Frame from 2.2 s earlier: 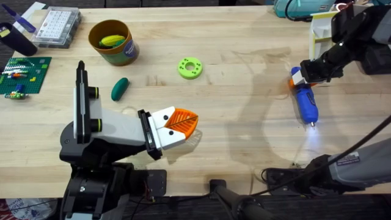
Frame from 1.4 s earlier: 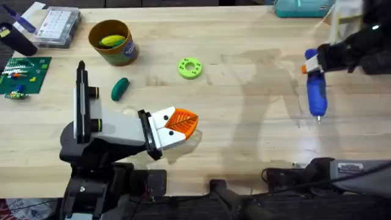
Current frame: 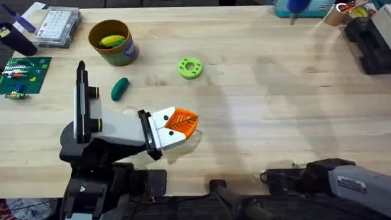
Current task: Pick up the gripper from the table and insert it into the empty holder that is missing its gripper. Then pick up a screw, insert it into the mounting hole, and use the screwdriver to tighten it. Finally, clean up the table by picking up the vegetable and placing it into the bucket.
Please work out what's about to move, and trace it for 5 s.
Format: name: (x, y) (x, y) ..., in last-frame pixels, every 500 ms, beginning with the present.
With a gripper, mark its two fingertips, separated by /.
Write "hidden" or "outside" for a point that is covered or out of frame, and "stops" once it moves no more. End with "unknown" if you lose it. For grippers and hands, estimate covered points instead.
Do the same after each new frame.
blue electric screwdriver: (298, 4) (252, 2) (228, 2) (202, 2) (178, 8) (157, 17) (146, 39) (133, 50) (128, 55) (125, 58) (127, 62)
right gripper: outside outside outside outside outside outside (114, 12)/(122, 0) (110, 44)/(116, 13) (108, 57)/(114, 20) (107, 65)/(112, 26) (112, 70)/(117, 33)

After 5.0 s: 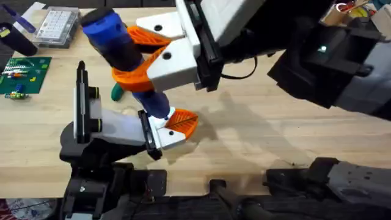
blue electric screwdriver: (127, 62) (127, 62) (128, 65) (128, 65) (129, 65) (133, 67) (136, 68) (137, 67) (137, 67) (139, 65) (139, 64)
right gripper: (112, 70)/(117, 33) (112, 70)/(117, 33) (112, 71)/(116, 37) (112, 71)/(116, 37) (113, 72)/(118, 37) (117, 74)/(122, 40) (119, 74)/(124, 41) (120, 73)/(125, 40) (121, 73)/(126, 40) (123, 68)/(129, 38) (123, 66)/(129, 37)

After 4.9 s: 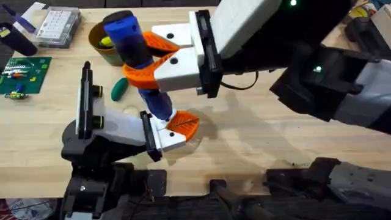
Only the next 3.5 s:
blue electric screwdriver: (140, 64) (136, 63) (129, 51) (121, 36) (113, 21) (162, 33) (210, 44) (249, 53)
left gripper: (199, 118)/(200, 120) (198, 117)/(199, 119) (198, 116)/(199, 118) (197, 115)/(198, 117) (197, 114)/(198, 116) (184, 101)/(190, 105) (172, 87)/(183, 94) (162, 77)/(177, 86)
right gripper: (123, 66)/(130, 37) (120, 65)/(126, 36) outside outside outside outside outside (247, 21)/(260, 2)

